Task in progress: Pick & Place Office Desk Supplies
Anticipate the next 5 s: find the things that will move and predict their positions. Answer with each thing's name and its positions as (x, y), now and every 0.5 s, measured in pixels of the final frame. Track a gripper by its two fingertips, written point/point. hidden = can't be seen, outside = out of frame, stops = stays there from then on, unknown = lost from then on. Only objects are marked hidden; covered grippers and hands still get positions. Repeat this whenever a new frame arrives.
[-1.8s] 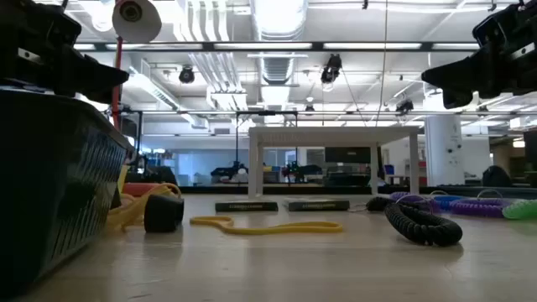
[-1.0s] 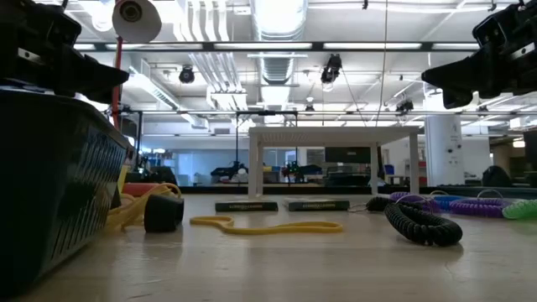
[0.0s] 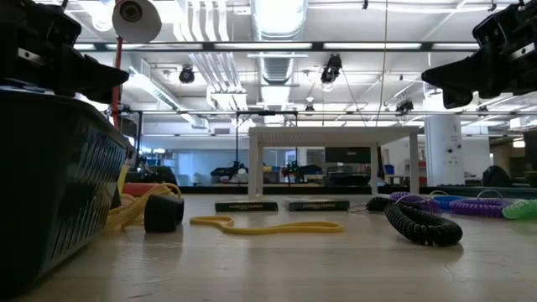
yellow plastic basket: (92, 180) (92, 180) (92, 180) (92, 180) (92, 180) (92, 180) (92, 180) (92, 180) (110, 181) (128, 182) (202, 150)
robot's left gripper: (129, 77)/(127, 76) (129, 77)/(127, 77) (129, 77)/(127, 77) (129, 77)/(127, 77) (136, 38)/(135, 36) (155, 84)/(156, 82) (90, 114)/(91, 113) (111, 144)/(117, 142) (115, 170)/(130, 167) (130, 171)/(131, 171) (178, 83)/(178, 83)
robot's right gripper: (424, 77)/(423, 78) (424, 77)/(423, 78) (424, 77)/(423, 78) (424, 77)/(423, 78) (416, 37)/(416, 39) (395, 76)/(395, 77) (391, 95)/(391, 96) (390, 98)/(390, 102) (390, 98)/(390, 102) (389, 95)/(390, 99) (386, 79)/(386, 83)

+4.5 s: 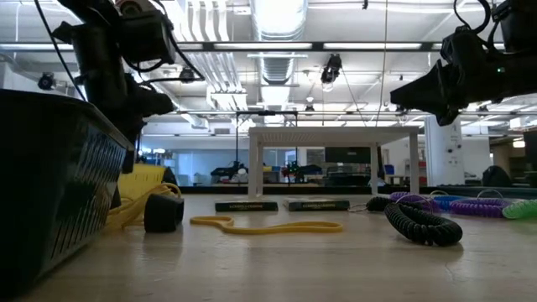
yellow plastic basket: (128, 182) (202, 150) (277, 118) (338, 96) (344, 112) (346, 115) (346, 115) (348, 116) (352, 117) (355, 119) (357, 117)
robot's left gripper: (130, 171)/(131, 171) (178, 83)/(178, 83) (295, 50)/(296, 49) (335, 95)/(335, 95) (341, 99)/(343, 100) (322, 61)/(325, 60) (305, 51)/(309, 46) (244, 58)/(248, 50) (222, 86)/(226, 78) stops
robot's right gripper: (389, 95)/(390, 99) (386, 79)/(386, 83) (408, 55)/(406, 60) (429, 53)/(427, 57) (423, 53)/(424, 56) (396, 36)/(398, 41) (359, 74)/(359, 78) (342, 109)/(341, 112) (345, 114)/(345, 114) (355, 119)/(355, 119) (355, 105)/(353, 104)

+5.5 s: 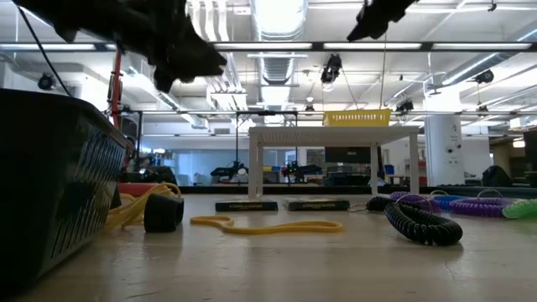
red plastic basket: hidden hidden hidden hidden hidden hidden (214, 143) (274, 137) (298, 127) (333, 90) (357, 51)
robot's left gripper: (225, 68)/(228, 59) (142, 79)/(147, 70) (24, 126)/(38, 120) outside outside (99, 142)/(100, 141) (238, 131)/(240, 131) (275, 122)/(277, 121) (283, 117)/(285, 115) (266, 89)/(271, 88) (259, 115)/(264, 114)
robot's right gripper: (354, 33)/(350, 39) (359, 67)/(352, 72) (334, 101)/(330, 104) (309, 120)/(306, 122) (332, 117)/(329, 118) (326, 94)/(324, 98) (319, 69)/(318, 84) (307, 99)/(312, 111) (314, 125)/(315, 127) (348, 106)/(348, 106) (380, 66)/(380, 66)

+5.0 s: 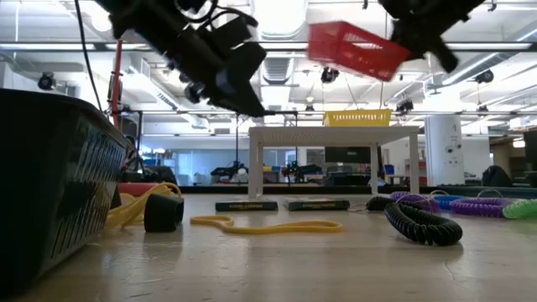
red plastic basket: (357, 51) (373, 78) (372, 107) (370, 110) stops
black plastic basket: (50, 185) (50, 185) (50, 185) (50, 185) (50, 185) (50, 185) (50, 185) (50, 185) (50, 185) (50, 186) (105, 119)
robot's left gripper: (259, 115)/(264, 114) (253, 122)/(258, 121) (252, 122)/(257, 121) (252, 120)/(257, 118) (257, 112)/(262, 110) (258, 110)/(264, 106) (258, 110)/(264, 106) (220, 91)/(221, 87) (50, 84)/(32, 62) outside outside
robot's right gripper: (380, 66)/(380, 66) (400, 89)/(400, 89) (398, 109)/(400, 109) (387, 88)/(400, 91) (382, 87)/(384, 93) (373, 105)/(376, 104) (375, 80)/(377, 81) (367, 88)/(368, 88) (376, 103)/(377, 102) (375, 101)/(376, 100) (376, 98)/(377, 98)

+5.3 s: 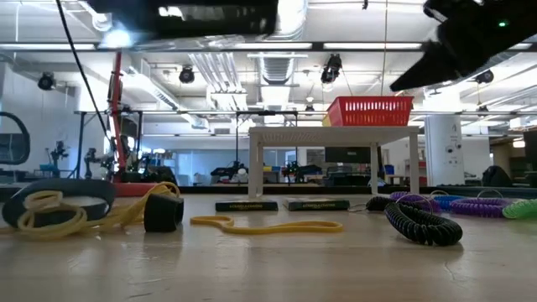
black plastic basket: (186, 10) (272, 76) (279, 93) (286, 109) (287, 112) (286, 112) (291, 113) (295, 113) (300, 114) (304, 115) (305, 115)
robot's left gripper: (182, 14)/(183, 13) (256, 79)/(257, 78) (269, 99)/(272, 97) (268, 108)/(271, 105) (262, 92)/(266, 89) (243, 113)/(245, 112) (269, 104)/(270, 104) (241, 109)/(242, 109) (267, 103)/(268, 103) (278, 107)/(278, 106) (270, 89)/(270, 89)
robot's right gripper: (393, 89)/(394, 89) (404, 103)/(404, 104) (406, 113)/(406, 113) (404, 113)/(405, 114) (401, 104)/(402, 106) (401, 104)/(402, 105) (401, 104)/(401, 105) (400, 102)/(400, 103) (399, 99)/(400, 101) (398, 97)/(399, 99) (433, 86)/(430, 88)

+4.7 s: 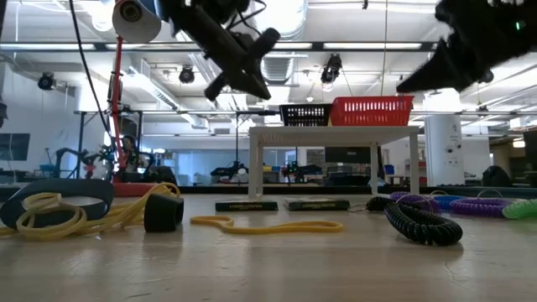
blue coil keychain: (450, 203) (450, 203) (450, 203) (436, 184) (413, 153) (380, 120) (348, 92) hidden hidden hidden hidden
robot's left gripper: (270, 97)/(270, 96) (285, 82)/(285, 82) (279, 74)/(279, 74) (277, 76)/(277, 76) (277, 76)/(277, 76) (275, 78)/(275, 78) (274, 81)/(274, 80) (271, 90)/(272, 89) (271, 90)/(271, 89) (271, 90)/(271, 90) (269, 95)/(269, 94)
robot's right gripper: (397, 85)/(397, 86) (463, 128)/(460, 131) (440, 181)/(440, 184) (441, 203)/(438, 202) (419, 186)/(419, 186) (351, 33)/(351, 34) (340, 105)/(341, 105) (333, 116)/(337, 116) (358, 61)/(356, 69) (439, 116)/(422, 122) (370, 149)/(367, 153)

